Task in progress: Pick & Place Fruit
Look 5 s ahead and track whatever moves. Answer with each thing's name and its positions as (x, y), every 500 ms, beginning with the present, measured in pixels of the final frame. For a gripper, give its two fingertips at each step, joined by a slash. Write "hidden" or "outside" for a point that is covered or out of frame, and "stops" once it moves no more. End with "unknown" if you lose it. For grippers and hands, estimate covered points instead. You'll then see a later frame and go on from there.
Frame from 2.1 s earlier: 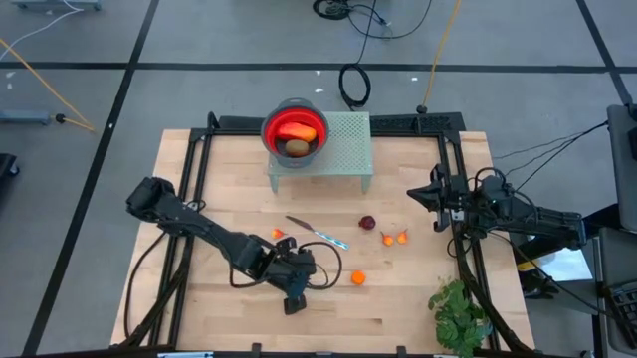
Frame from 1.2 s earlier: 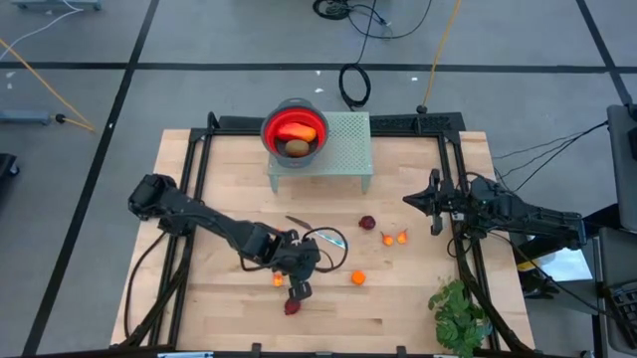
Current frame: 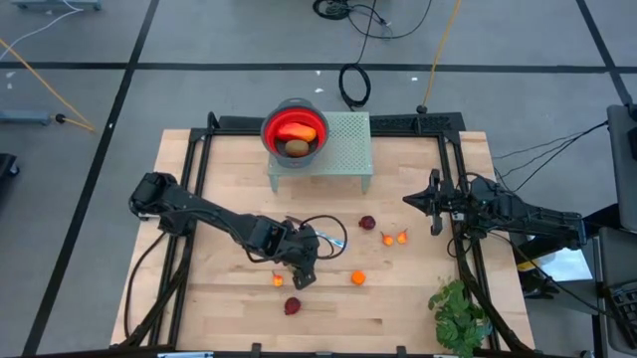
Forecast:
brown kiwi: hidden hidden hidden hidden hidden hidden (320, 239) (328, 223) (322, 241) (315, 259) (316, 262)
robot's left gripper: (305, 248)/(313, 267) (306, 247)/(313, 269) (303, 250)/(309, 272) (300, 252)/(305, 273) (293, 256)/(296, 271) (295, 258)/(299, 271) (316, 235)/(323, 249) (333, 217)/(338, 234) (339, 230)/(342, 247) (335, 264)/(322, 284) (332, 269)/(319, 289)

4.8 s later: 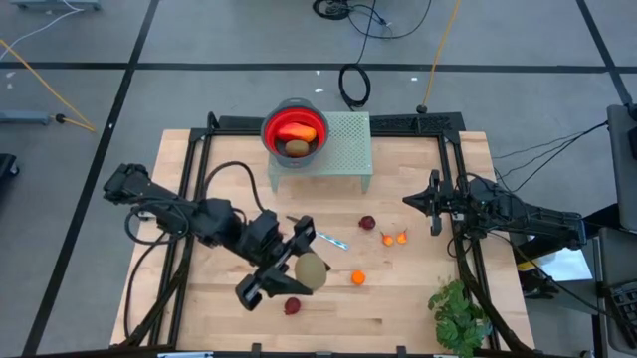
brown kiwi: (311, 271) (325, 249) (302, 225) hidden hidden (285, 131) (293, 121) (288, 125) (285, 131) (285, 136) (283, 139)
robot's left gripper: (327, 272)/(312, 291) (330, 247)/(333, 261) (297, 223)/(305, 236) (270, 190)/(277, 202) (262, 157)/(270, 171) (289, 116)/(295, 133) (290, 114)/(296, 129) (284, 123)/(291, 135) (281, 131)/(290, 142) (278, 134)/(287, 146) (277, 129)/(288, 145)
robot's right gripper: (403, 200)/(403, 200) (403, 200)/(403, 200) (403, 193)/(403, 193) (405, 185)/(405, 185) stops

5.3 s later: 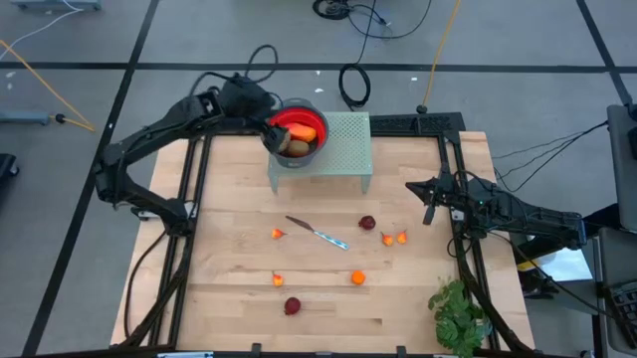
robot's left gripper: (275, 114)/(288, 129) (289, 132)/(298, 142) (299, 167)/(302, 172) (316, 203)/(316, 203) (316, 222)/(316, 223) (314, 225)/(314, 225) (295, 216)/(295, 217) (264, 211)/(264, 212) (248, 207)/(248, 207) (236, 203)/(236, 204) (228, 200)/(228, 201)
robot's right gripper: (406, 184)/(406, 184) (406, 184)/(406, 184) (405, 185)/(405, 185) (400, 205)/(400, 205) (391, 213)/(391, 213) (380, 216)/(380, 216) (374, 214)/(374, 214) (363, 213)/(363, 213) (359, 218)/(359, 218) (352, 220)/(352, 219) (357, 228)/(356, 226)

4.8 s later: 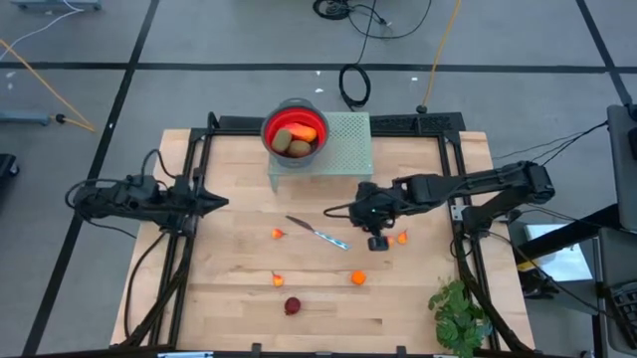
robot's left gripper: (229, 201)/(229, 202) (228, 202)/(228, 202) (237, 213)/(237, 213) (245, 215)/(245, 216) stops
robot's right gripper: (353, 226)/(353, 224) (359, 230)/(358, 225) (359, 230)/(358, 218) (361, 221)/(362, 201) (362, 224)/(361, 203) (363, 228)/(362, 207) (366, 233)/(364, 213) (374, 234)/(371, 215) (368, 234)/(366, 215) stops

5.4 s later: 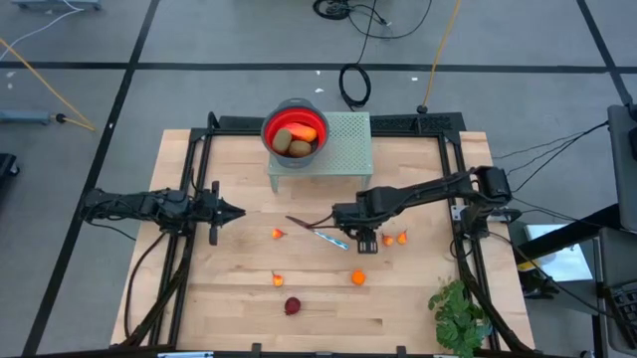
dark red pomegranate: hidden hidden (309, 235) (302, 239) (317, 241) (334, 238) (356, 227) (385, 211) (411, 193) (413, 177) (412, 186)
robot's right gripper: (363, 233)/(363, 222) (342, 249)/(340, 236) (305, 242)/(304, 228) (298, 247)/(296, 233) (315, 248)/(314, 235) (328, 248)/(326, 236) (351, 233)/(351, 221) (384, 218)/(379, 208) (411, 191)/(402, 186) (414, 172)/(405, 172) (414, 184)/(405, 180)

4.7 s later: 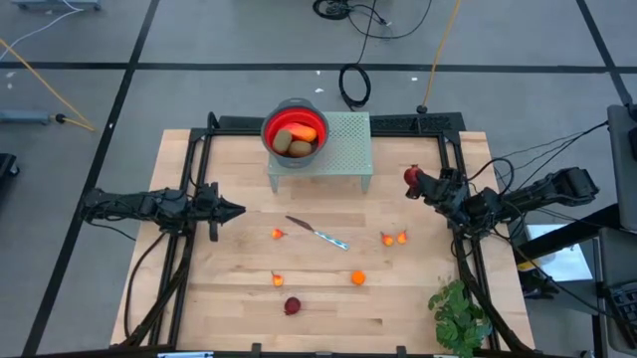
dark red pomegranate: (413, 176) (410, 195) (408, 200) (396, 207) (383, 213) (376, 203) (378, 162) (356, 139) (335, 117) (325, 116) (324, 117)
robot's right gripper: (415, 172)/(405, 172) (411, 198)/(403, 190) (404, 206)/(404, 191) (403, 207)/(404, 191) (377, 221)/(376, 208) (369, 209)/(371, 195) (371, 164)/(378, 151) (349, 135)/(356, 122) (326, 121)/(333, 108) (316, 121)/(322, 109) (317, 125)/(322, 113)

